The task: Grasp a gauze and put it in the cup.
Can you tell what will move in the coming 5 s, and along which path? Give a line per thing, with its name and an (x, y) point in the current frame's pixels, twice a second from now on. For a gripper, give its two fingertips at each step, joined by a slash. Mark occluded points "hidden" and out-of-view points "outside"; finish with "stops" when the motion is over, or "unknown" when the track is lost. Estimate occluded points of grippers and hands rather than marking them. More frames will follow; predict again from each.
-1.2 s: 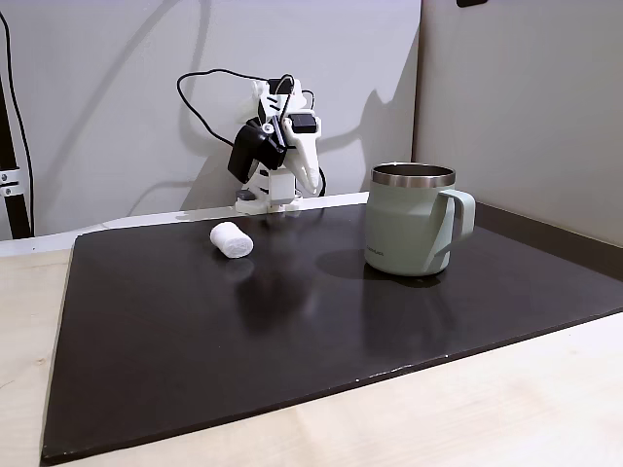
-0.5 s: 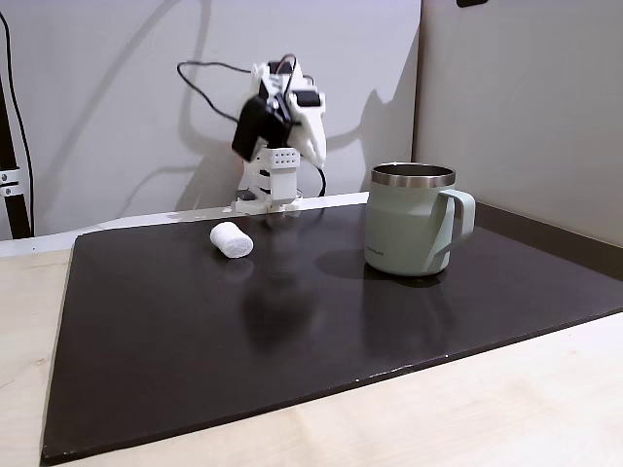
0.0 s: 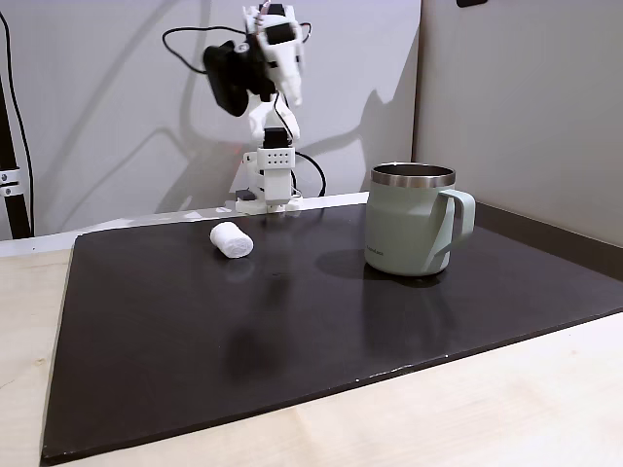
white gauze roll: (232, 240) (232, 240) (232, 240) (232, 240) (232, 240) (232, 240) (232, 240) (236, 224) (249, 164) (280, 103) (339, 98)
white robot gripper: (297, 103)/(293, 105) (257, 131)/(277, 137) (218, 159)/(260, 169) (193, 188)/(249, 198) (193, 222)/(245, 221) (199, 238)/(245, 234) (209, 253)/(246, 244) (225, 234)/(240, 228) (238, 175)/(252, 171) (275, 113)/(281, 112) (339, 109)/(336, 107)

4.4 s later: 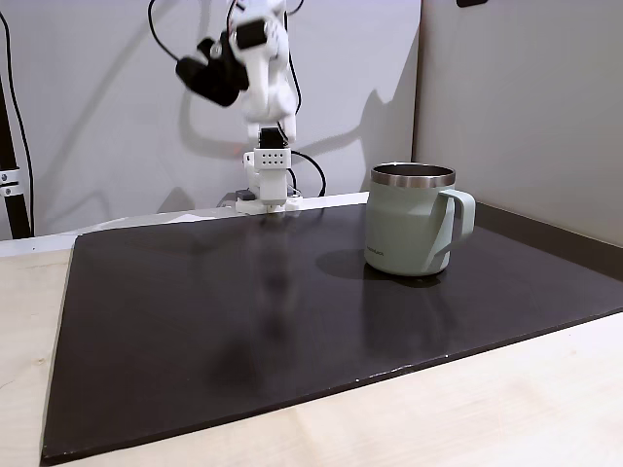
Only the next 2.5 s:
white gauze roll: (269, 104) (327, 99) (377, 105) (413, 129) (424, 145) (421, 176)
white robot gripper: (262, 114)/(271, 113) (326, 110)/(325, 108) (379, 118)/(371, 115) (418, 143)/(405, 139) (431, 152)/(415, 151) (440, 151)/(414, 160)

